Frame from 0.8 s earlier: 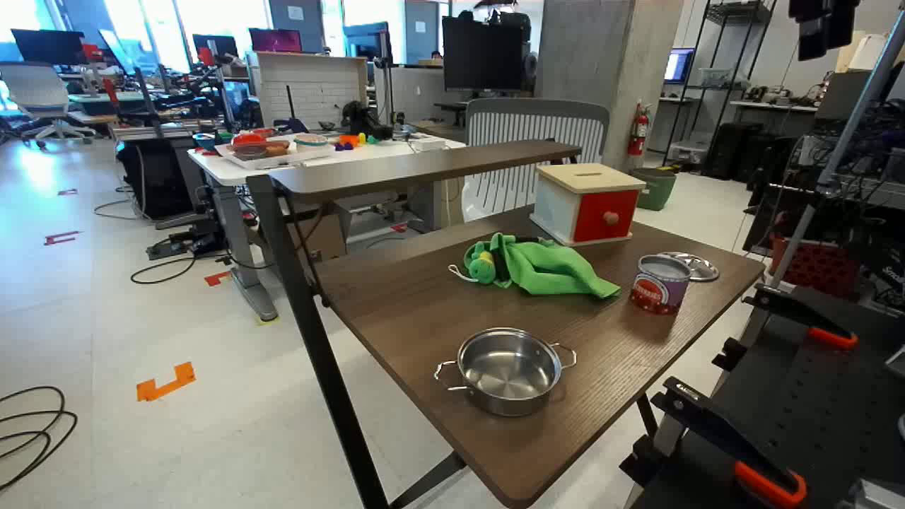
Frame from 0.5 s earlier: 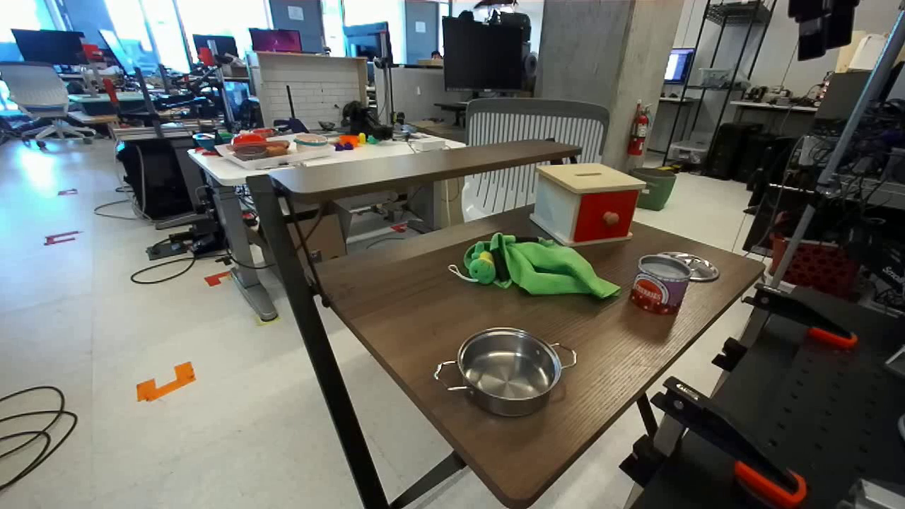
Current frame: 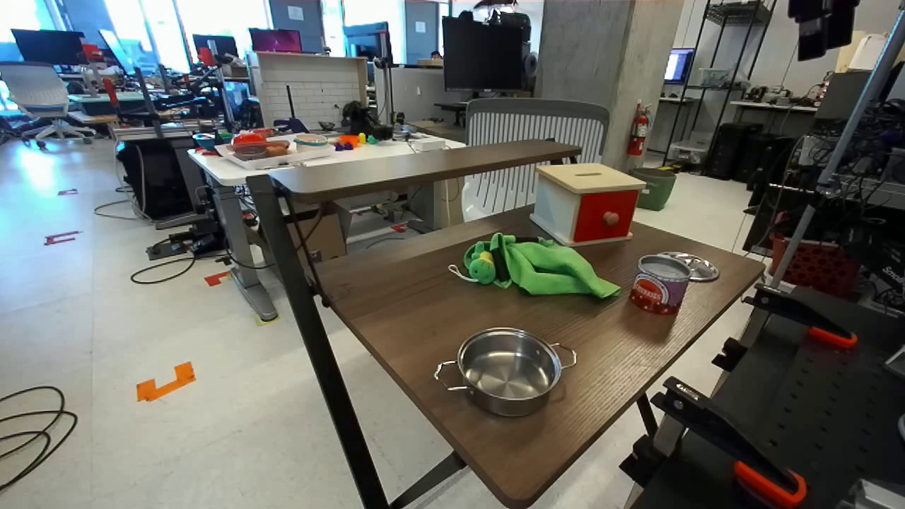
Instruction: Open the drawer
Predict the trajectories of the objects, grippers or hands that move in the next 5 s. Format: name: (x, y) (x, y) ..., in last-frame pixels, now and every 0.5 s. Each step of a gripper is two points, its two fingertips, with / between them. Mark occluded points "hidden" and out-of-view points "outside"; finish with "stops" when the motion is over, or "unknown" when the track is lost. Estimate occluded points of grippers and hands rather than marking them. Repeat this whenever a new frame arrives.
gripper: (840, 46)/(815, 58) (799, 74)/(766, 90) (727, 152)/(693, 162) (700, 201)/(661, 206) (673, 215)/(636, 222) (658, 222)/(621, 229) (651, 222)/(614, 230) (638, 220)/(602, 227) (625, 222)/(601, 226) (618, 225)/(607, 227) (621, 227)/(611, 229)

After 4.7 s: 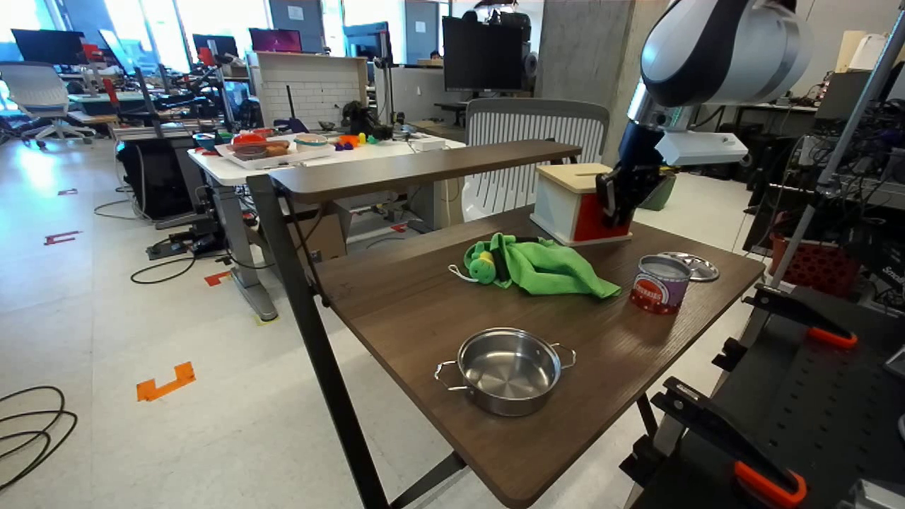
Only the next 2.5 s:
red-fronted wooden drawer: (591, 209) (603, 217) (614, 224) (618, 226) (622, 228) (625, 229)
gripper: (619, 225)/(608, 227) (628, 230)/(617, 233) (653, 244)/(642, 246) (674, 248)/(659, 252) (704, 248)/(672, 261) (705, 220)/(670, 233)

